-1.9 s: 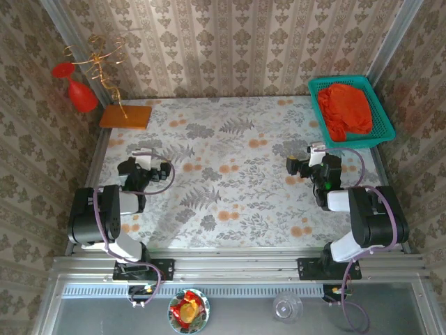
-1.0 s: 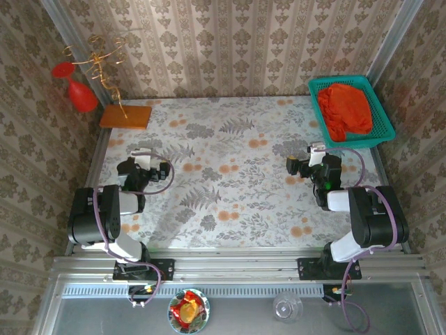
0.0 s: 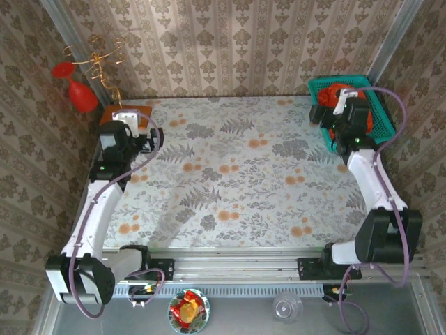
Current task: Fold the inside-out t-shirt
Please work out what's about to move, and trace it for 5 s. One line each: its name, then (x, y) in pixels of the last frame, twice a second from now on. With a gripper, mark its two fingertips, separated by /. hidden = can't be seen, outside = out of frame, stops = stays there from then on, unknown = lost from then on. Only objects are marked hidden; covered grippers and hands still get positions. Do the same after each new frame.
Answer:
orange t-shirt: (344, 111) (344, 111) (344, 112) (344, 112) (342, 108) (316, 97) (271, 118) (245, 140) (239, 144) (236, 147) (235, 145)
robot's left gripper: (130, 130)/(157, 130) (137, 154)/(161, 155) (135, 157)/(160, 157) (136, 157)/(160, 158) (138, 157)/(161, 157) (137, 151)/(160, 152) (166, 133)/(187, 138) (201, 151)/(220, 159) (220, 168)/(241, 175) (233, 167)/(256, 175) (228, 170)/(252, 178)
robot's right gripper: (317, 108)/(339, 111) (332, 107)/(345, 114) (332, 114)/(341, 120) (333, 115)/(333, 116) (344, 72)/(344, 73) (328, 7)/(328, 7) (283, 12)/(283, 12) (247, 73)/(247, 73) (232, 73)/(232, 73) (222, 77)/(222, 77) (228, 68)/(228, 68)

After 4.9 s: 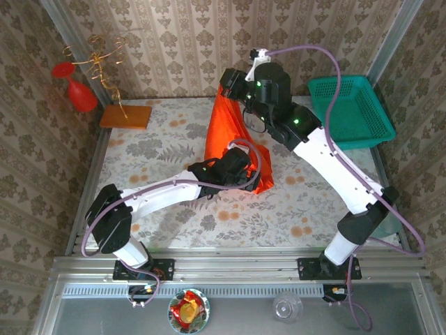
orange t-shirt: (234, 147) (239, 137) (253, 136) (236, 114) (232, 94) (232, 109) (235, 147) (237, 151) stops
robot's left gripper: (230, 168)/(254, 176) (228, 176)/(239, 179) (197, 134)/(198, 134) (150, 69)/(151, 69) (166, 68)/(166, 68) (161, 44)/(162, 44) (183, 176)/(183, 176) (189, 170)/(189, 170) (189, 169)/(189, 169) (188, 169)/(188, 169) (186, 171)/(194, 171)
robot's right gripper: (225, 73)/(225, 73) (239, 66)/(239, 66) (297, 69)/(297, 70) (352, 74)/(352, 74) (319, 62)/(320, 62) (321, 41)/(321, 42) (289, 175)/(290, 175) (275, 179)/(288, 181) (223, 185)/(232, 175) (235, 191)/(239, 186) (250, 177)/(250, 177)

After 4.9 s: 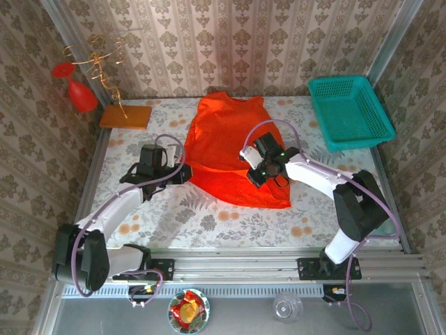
orange t-shirt: (238, 153) (236, 154) (236, 155) (238, 155) (240, 155) (243, 157) (245, 159) (241, 156) (238, 154) (240, 165) (240, 175)
robot's left gripper: (186, 171)/(191, 171) (216, 163)/(228, 177) (225, 161)/(240, 177) (233, 164)/(234, 165) (242, 146)/(242, 146) (242, 147)/(242, 147) (245, 149)/(245, 149) (256, 159)/(256, 160) (255, 159)/(255, 159) (217, 124)/(217, 124) (203, 134)/(203, 134)
robot's right gripper: (250, 177)/(251, 177) (244, 170)/(244, 170) (242, 170)/(242, 170) (247, 167)/(247, 167) (253, 177)/(261, 175) (232, 200)/(234, 200) (228, 165)/(232, 165) (220, 142)/(234, 142) (219, 158)/(235, 155) (243, 172)/(244, 172) (243, 178)/(243, 178)

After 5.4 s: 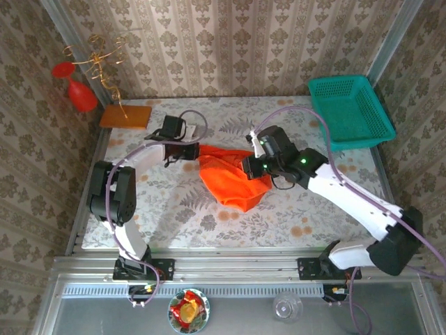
orange t-shirt: (235, 175) (232, 159) (236, 172) (230, 180) (229, 181) (237, 177) (248, 170) (259, 165) stops
robot's left gripper: (197, 153)/(197, 153) (165, 162)/(165, 162) (155, 162)/(155, 162) (161, 163)/(169, 160) (210, 170)/(222, 174) (235, 183)/(246, 191) (223, 184)/(224, 185) (191, 165)/(198, 167) (206, 171)/(216, 170) (210, 179)/(221, 174) (211, 177)/(221, 171)
robot's right gripper: (244, 165)/(245, 165) (285, 147)/(285, 147) (305, 177)/(305, 177) (282, 173)/(294, 177) (254, 168)/(268, 169) (262, 168)/(262, 168) (295, 158)/(295, 158) (287, 173)/(298, 177) (252, 187)/(265, 185) (249, 192)/(265, 189) (254, 192)/(261, 191)

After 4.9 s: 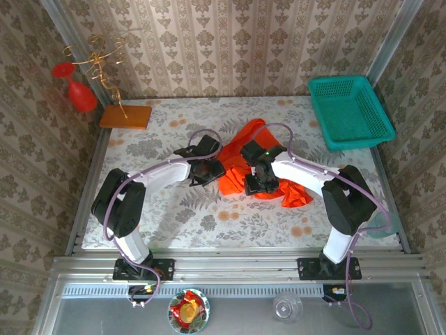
orange t-shirt: (260, 166) (259, 166) (258, 165) (249, 139) (223, 160) (215, 171) (219, 166) (233, 152) (231, 130) (230, 145) (237, 157)
robot's left gripper: (211, 179)/(221, 173) (211, 175)/(219, 169) (208, 174)/(208, 173) (179, 112)/(179, 112) (162, 98)/(162, 98) (168, 144)/(168, 144) (167, 144)/(167, 143) (160, 136)/(160, 136) (147, 120)/(147, 119) (133, 95)/(133, 95) (181, 124)/(187, 121)
robot's right gripper: (252, 192)/(263, 190) (257, 193)/(258, 193) (259, 185)/(259, 185) (295, 129)/(296, 129) (286, 115)/(295, 116) (263, 176)/(276, 176) (250, 178)/(260, 178) (285, 134)/(285, 134) (335, 96)/(335, 96) (328, 117)/(328, 117) (322, 147)/(326, 148)

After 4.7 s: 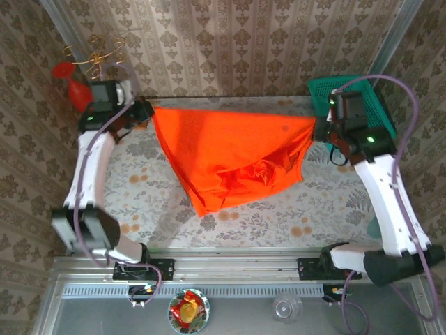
orange t-shirt: (232, 153) (240, 159) (248, 165) (254, 169) stops
robot's left gripper: (152, 109)/(152, 109) (182, 124)/(189, 122) (202, 166)/(211, 166) (206, 186)/(215, 187) (197, 187)/(203, 187) (198, 188)/(205, 188) (196, 191)/(200, 191) (195, 189)/(200, 189) (195, 190)/(203, 190) (198, 190)/(199, 189) (197, 185)/(197, 185)
robot's right gripper: (324, 125)/(324, 125) (321, 146)/(329, 148) (312, 160)/(321, 162) (284, 165)/(294, 167) (237, 179)/(250, 179) (239, 178)/(252, 178) (242, 174)/(256, 174) (246, 174)/(260, 173) (246, 173)/(260, 173) (248, 173)/(262, 172) (274, 181)/(288, 180)

